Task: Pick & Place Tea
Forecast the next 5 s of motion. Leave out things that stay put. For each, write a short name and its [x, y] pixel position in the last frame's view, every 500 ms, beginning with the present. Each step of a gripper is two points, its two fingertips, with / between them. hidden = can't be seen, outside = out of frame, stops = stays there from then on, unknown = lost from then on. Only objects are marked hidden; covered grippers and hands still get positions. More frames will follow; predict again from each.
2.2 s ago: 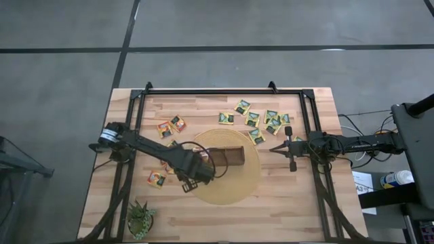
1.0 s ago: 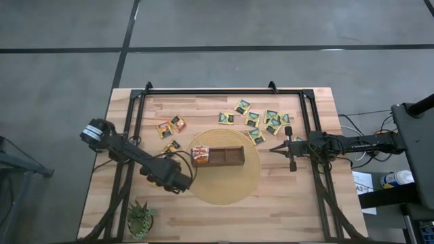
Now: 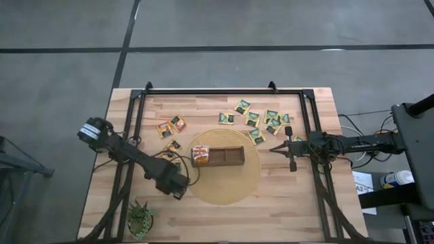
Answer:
yellow tea bag: hidden hidden [210, 156] [217, 157] [220, 157] [219, 156] [218, 155] [213, 156] [207, 158] [203, 159] hidden
robot's left gripper: [167, 192]/[167, 192] [190, 190]/[190, 190] [201, 164]/[201, 164] [211, 164]/[211, 164] [214, 162]/[214, 162] [212, 158]/[212, 158] [213, 157]/[213, 157] [212, 155]/[212, 159] [212, 159]/[212, 164] [224, 157]/[224, 162] [221, 159]/[221, 165]

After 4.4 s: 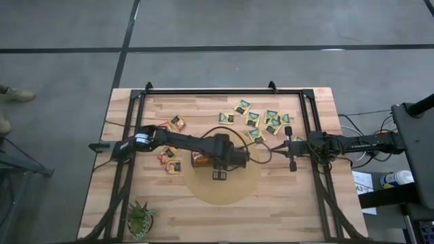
yellow tea bag: [203, 159] hidden hidden hidden hidden [213, 148] [214, 156] [214, 156] hidden hidden hidden
robot's left gripper: [222, 155]/[221, 161] [222, 160]/[221, 166] [220, 163]/[220, 164] [216, 162]/[216, 162] [216, 152]/[216, 152] [216, 141]/[216, 141] [216, 150]/[216, 150] [217, 143]/[216, 149] [207, 148]/[209, 156] [190, 162]/[194, 169] [169, 170]/[175, 173]

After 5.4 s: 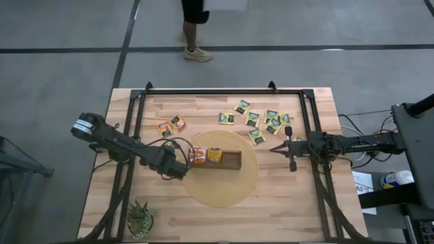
yellow tea bag: hidden hidden hidden hidden [208, 155] [222, 143] [223, 148] [220, 150] [216, 145] [214, 143] [215, 139]
robot's left gripper: [162, 167]/[169, 170] [165, 166]/[171, 168] [169, 167]/[169, 167] [169, 158]/[169, 158] [200, 149]/[200, 149] [217, 144]/[217, 144] [220, 152]/[220, 152] [219, 155]/[219, 155] [212, 145]/[212, 145] [209, 141]/[210, 141] [210, 139]/[210, 139]
robot's right gripper: [270, 151]/[270, 151] [270, 151]/[270, 151] [270, 151]/[270, 151] [270, 151]/[270, 151] [270, 151]/[270, 151] [270, 151]/[270, 151] [270, 151]/[270, 151] [270, 151]/[270, 151] [270, 151]/[270, 151] [270, 150]/[270, 150] [275, 140]/[275, 140]

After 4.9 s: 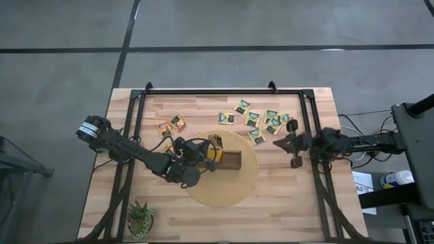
yellow tea bag: [214, 141] [217, 132] [220, 122] [221, 118] [219, 115] [221, 113] [225, 115] [225, 136] [217, 151] [213, 156] [213, 156]
robot's left gripper: [210, 140]/[210, 140] [210, 135]/[210, 135] [215, 122]/[215, 122] [216, 119]/[216, 119] [214, 113]/[214, 113] [216, 116]/[217, 118] [193, 112]/[202, 118] [171, 123]/[179, 130] [167, 121]/[176, 127] [164, 118]/[173, 123] [163, 116]/[172, 121]
robot's right gripper: [273, 143]/[273, 142] [273, 132]/[274, 126] [256, 130]/[261, 116] [229, 124]/[233, 111] [220, 119]/[222, 112] [222, 114]/[222, 114] [230, 116]/[230, 116] [227, 135]/[227, 135] [219, 151]/[219, 151] [216, 155]/[216, 154] [218, 158]/[218, 158]

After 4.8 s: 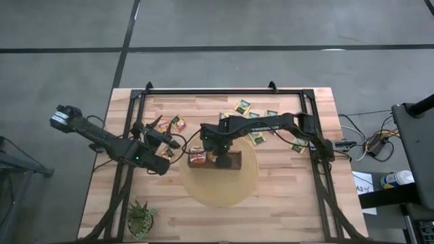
robot's left gripper: [163, 116]/[172, 121] [163, 116]/[172, 121] [163, 116]/[172, 121] [163, 117]/[172, 122] [162, 117]/[171, 122] [169, 124]/[176, 130] [176, 120]/[183, 128] [165, 119]/[172, 126] [166, 126]/[172, 133] [165, 128]/[170, 135] [169, 135]/[173, 142]
robot's right gripper: [217, 155]/[217, 155] [216, 158]/[216, 158] [216, 160]/[215, 154] [214, 154]/[212, 148] [213, 149]/[212, 145] [230, 147]/[230, 147] [250, 140]/[250, 139] [267, 138]/[267, 138] [272, 145]/[272, 145] [270, 149]/[270, 149] [269, 145]/[269, 145]

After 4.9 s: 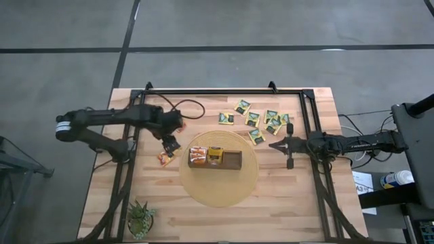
red-orange tea bag: [165, 158] [165, 158] [165, 158] [165, 158] [165, 158] [167, 156] [170, 152] [174, 147] stops
robot's left gripper: [168, 134]/[172, 142] [165, 138]/[168, 145] [166, 139]/[168, 146] [167, 142]/[169, 149] [164, 149]/[166, 154] [167, 152]/[167, 152] [169, 141]/[169, 141] [178, 135]/[178, 135] [180, 141]/[181, 146] [177, 140]/[179, 148] [176, 145]/[176, 150]

